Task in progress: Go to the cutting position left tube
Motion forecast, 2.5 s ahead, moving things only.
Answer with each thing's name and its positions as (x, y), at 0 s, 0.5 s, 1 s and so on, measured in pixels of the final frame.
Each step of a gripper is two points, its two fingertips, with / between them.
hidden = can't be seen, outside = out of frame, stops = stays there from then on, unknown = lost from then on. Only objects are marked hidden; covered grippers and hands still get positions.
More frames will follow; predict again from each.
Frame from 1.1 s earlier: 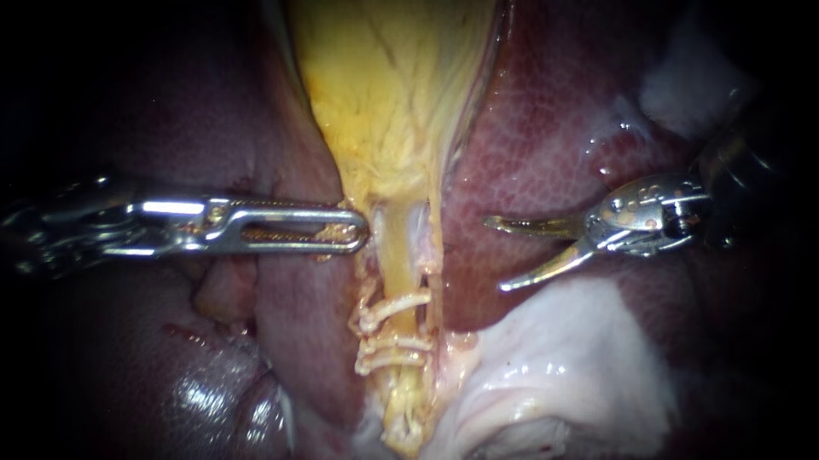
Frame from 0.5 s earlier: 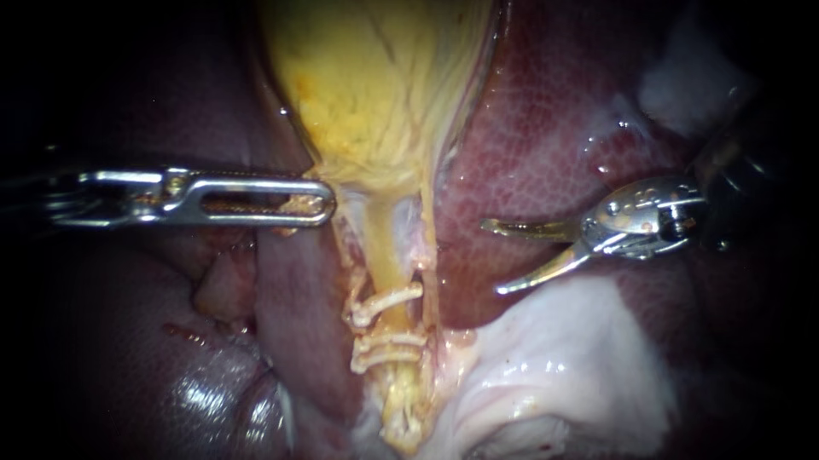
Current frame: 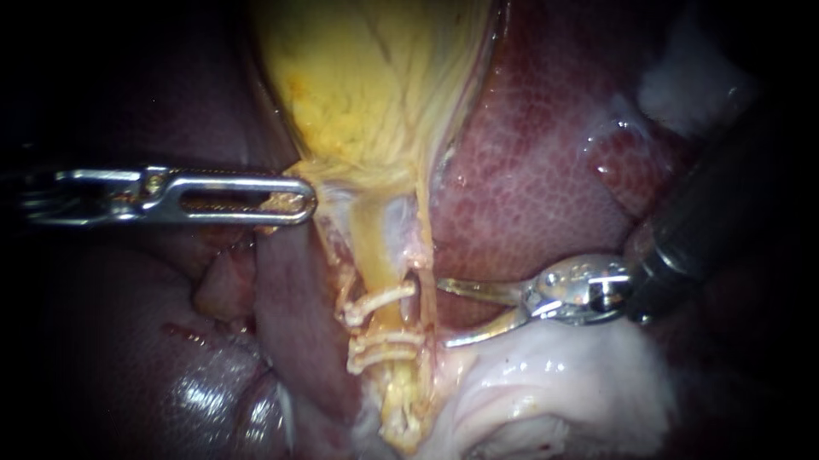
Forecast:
left gripper: (315, 202)/(311, 197) (312, 197)/(308, 192) (309, 193)/(305, 188) (310, 189)/(306, 184) (318, 187)/(314, 182) (324, 187)/(320, 181)
right gripper: (435, 284)/(445, 344) (409, 294)/(416, 351) (382, 304)/(387, 358) (354, 310)/(358, 362) (322, 307)/(330, 360) (304, 308)/(312, 359)

